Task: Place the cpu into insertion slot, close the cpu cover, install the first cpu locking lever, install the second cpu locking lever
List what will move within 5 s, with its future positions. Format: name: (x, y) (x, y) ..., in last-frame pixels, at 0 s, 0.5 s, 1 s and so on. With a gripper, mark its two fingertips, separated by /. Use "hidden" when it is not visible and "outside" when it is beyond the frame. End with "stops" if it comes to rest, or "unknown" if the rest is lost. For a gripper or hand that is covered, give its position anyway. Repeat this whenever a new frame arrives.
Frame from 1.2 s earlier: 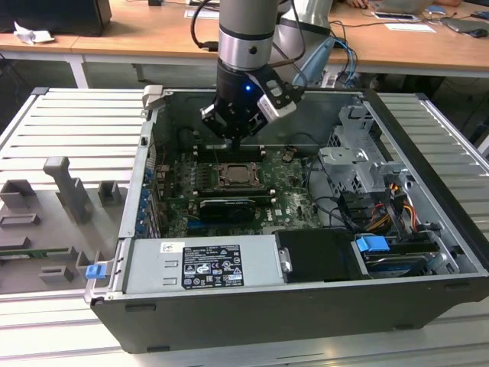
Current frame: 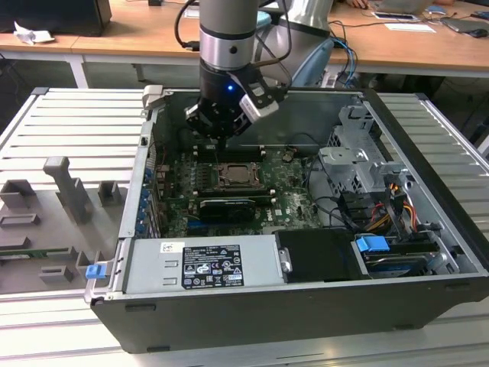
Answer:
gripper: (221, 155)/(221, 155) (212, 156)/(212, 156) (208, 155)/(208, 156) (207, 153)/(206, 153) (206, 151)/(206, 151) (206, 150)/(206, 151) (206, 148)/(206, 148) (206, 148)/(206, 148) (207, 148)/(207, 148) (211, 147)/(210, 148) (214, 147)/(214, 147)

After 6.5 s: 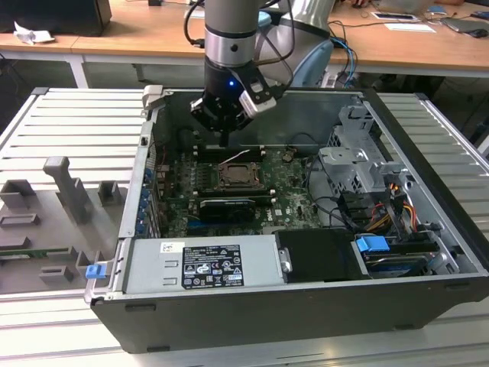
gripper: (224, 148)/(224, 148) (228, 149)/(228, 149) (228, 148)/(228, 148) (229, 149)/(228, 149) (230, 153)/(230, 153) (232, 155)/(231, 155) (235, 157)/(235, 157) (237, 157)/(237, 157) (240, 158)/(240, 158) stops

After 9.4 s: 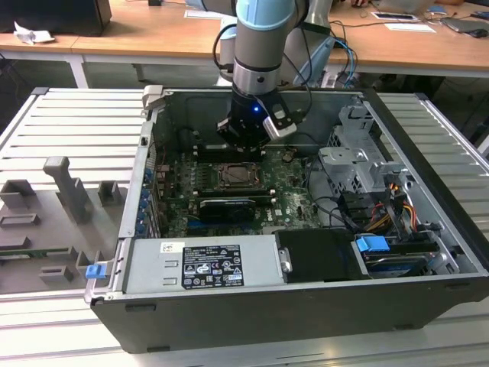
gripper: (246, 161)/(246, 161) (246, 162)/(246, 162) (246, 162)/(246, 162) (246, 163)/(246, 163) (246, 163)/(246, 163) (246, 163)/(246, 163) (247, 159)/(246, 159) (247, 155)/(247, 155) (247, 158)/(247, 158) (248, 156)/(247, 156) (248, 151)/(248, 151)

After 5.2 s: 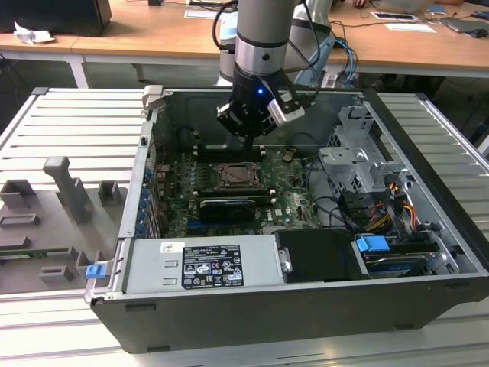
gripper: (248, 151)/(248, 151) (249, 155)/(249, 155) (249, 160)/(249, 160) (250, 165)/(250, 165) (251, 172)/(250, 172) (251, 176)/(250, 176) (243, 180)/(242, 180) (232, 183)/(232, 183) (232, 187)/(232, 187) (231, 186)/(230, 186) (227, 190)/(227, 190)

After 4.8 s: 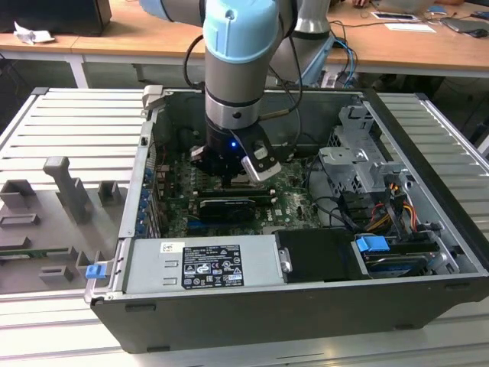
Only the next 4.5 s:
gripper: (227, 188)/(227, 188) (227, 191)/(226, 191) (223, 192)/(223, 192) (222, 193)/(221, 193) (219, 192)/(219, 192) (218, 192)/(218, 192) (218, 192)/(218, 192) (217, 191)/(216, 191) (216, 187)/(216, 187) (216, 184)/(216, 184)

